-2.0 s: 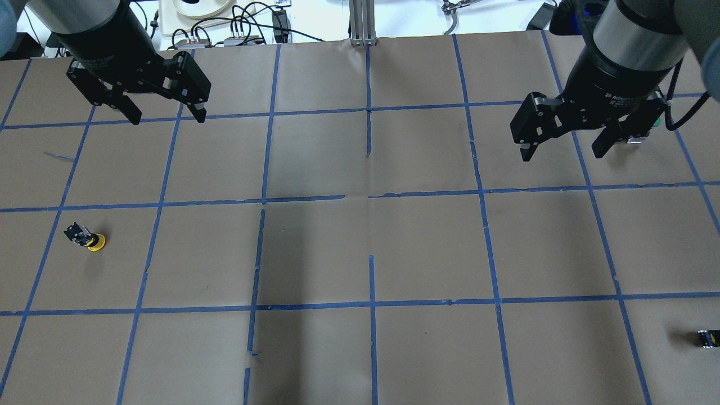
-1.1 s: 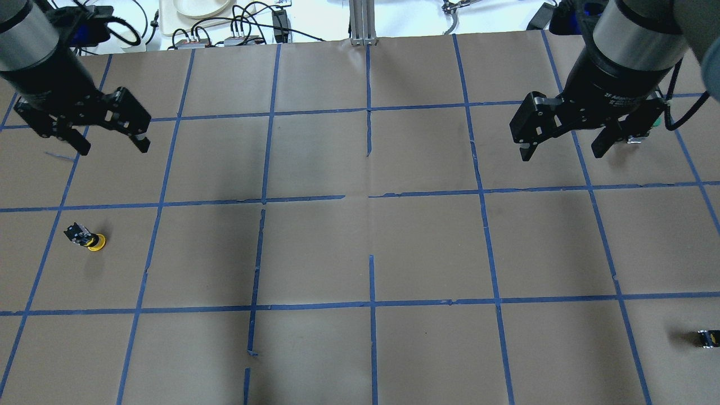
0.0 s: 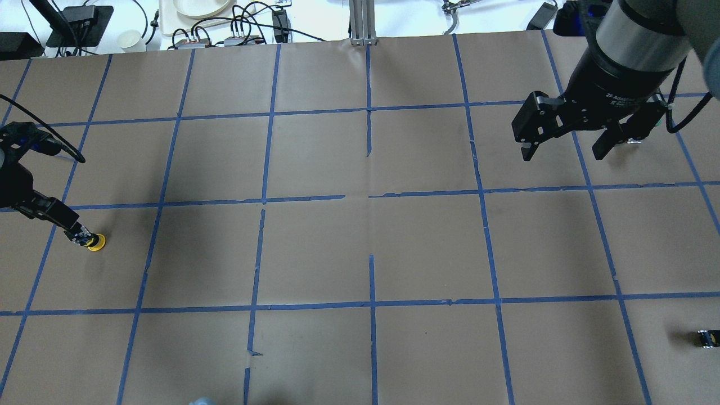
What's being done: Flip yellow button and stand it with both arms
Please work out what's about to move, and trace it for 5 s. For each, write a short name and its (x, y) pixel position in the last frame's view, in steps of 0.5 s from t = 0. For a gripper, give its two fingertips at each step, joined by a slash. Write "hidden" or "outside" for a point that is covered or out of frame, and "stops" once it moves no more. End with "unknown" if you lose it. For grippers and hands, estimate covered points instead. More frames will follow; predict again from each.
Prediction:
yellow push button: (85, 237) (85, 237) (85, 237) (85, 237) (85, 236) (88, 229) (117, 206) (146, 183) (281, 119) (355, 61) (367, 60)
robot's left gripper: (32, 224)/(65, 244) (43, 220)/(66, 245) (45, 223)/(67, 247) (52, 230)/(74, 253) (57, 233)/(73, 251) (56, 229)/(65, 241) (88, 204)/(98, 215) (175, 141)/(186, 147) (288, 113)/(299, 111) (338, 71)/(343, 57) (364, 82)/(365, 66)
robot's right gripper: (538, 154)/(605, 155) (537, 151)/(604, 167) (513, 150)/(575, 181) (511, 151)/(572, 183) (511, 152)/(572, 184) (511, 151)/(571, 183) (510, 150)/(571, 182) (476, 129)/(525, 173) (430, 79)/(459, 141) (446, 39)/(461, 106) (440, 13)/(448, 84)

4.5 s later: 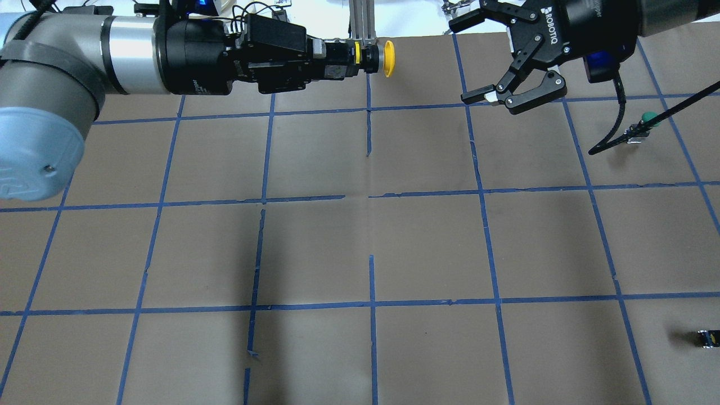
yellow push button: (360, 57) (368, 60) (375, 63) (381, 66) (382, 72) (382, 79) (383, 81) (384, 81) (387, 82) (458, 121) (529, 154)
robot's left gripper: (341, 71)/(345, 57) (364, 82)/(365, 67) (368, 78)/(368, 62) (368, 82)/(368, 67) (369, 93)/(369, 79) (369, 94)/(369, 81) (369, 95)/(369, 81) (369, 96)/(369, 82) (361, 104)/(359, 72) (344, 114)/(355, 81) (291, 108)/(323, 88)
robot's right gripper: (447, 37)/(461, 104) (440, 12)/(447, 84) (432, 27)/(439, 100) (419, 36)/(428, 108) (406, 35)/(414, 105) (400, 42)/(409, 110) (394, 58)/(400, 106) (394, 67)/(397, 97) (396, 67)/(400, 97) (448, 90)/(455, 119) (532, 142)/(550, 165)

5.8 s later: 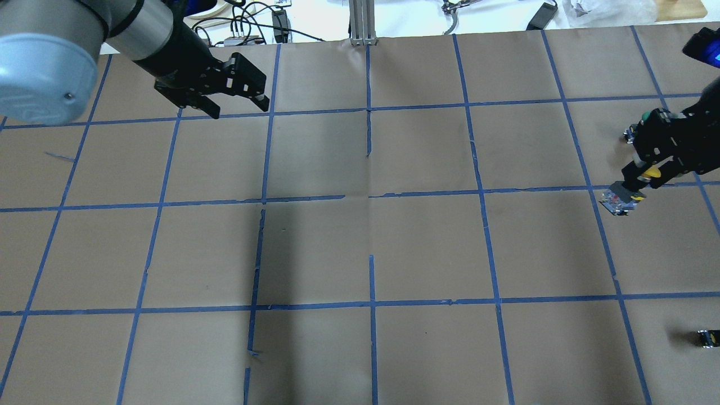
yellow push button: (629, 192) (650, 195) (670, 199) (680, 201) (678, 204) (674, 208) (672, 217) stops
robot's left gripper: (150, 115)/(207, 118) (137, 107)/(196, 113) (137, 108)/(196, 113) (146, 114)/(205, 117) (145, 118)/(204, 121) (145, 123)/(204, 126) (145, 133)/(204, 136) (141, 147)/(200, 149) (140, 146)/(200, 149) (139, 137)/(199, 140) (139, 137)/(200, 140)
robot's right gripper: (657, 184)/(677, 180) (691, 191)/(703, 178) (699, 197)/(706, 183) (688, 204)/(691, 189) (686, 205)/(688, 189) (682, 211)/(682, 195) (683, 216)/(684, 199) (694, 220)/(697, 187) (716, 194)/outside (649, 171)/(704, 165) (546, 150)/(615, 160)

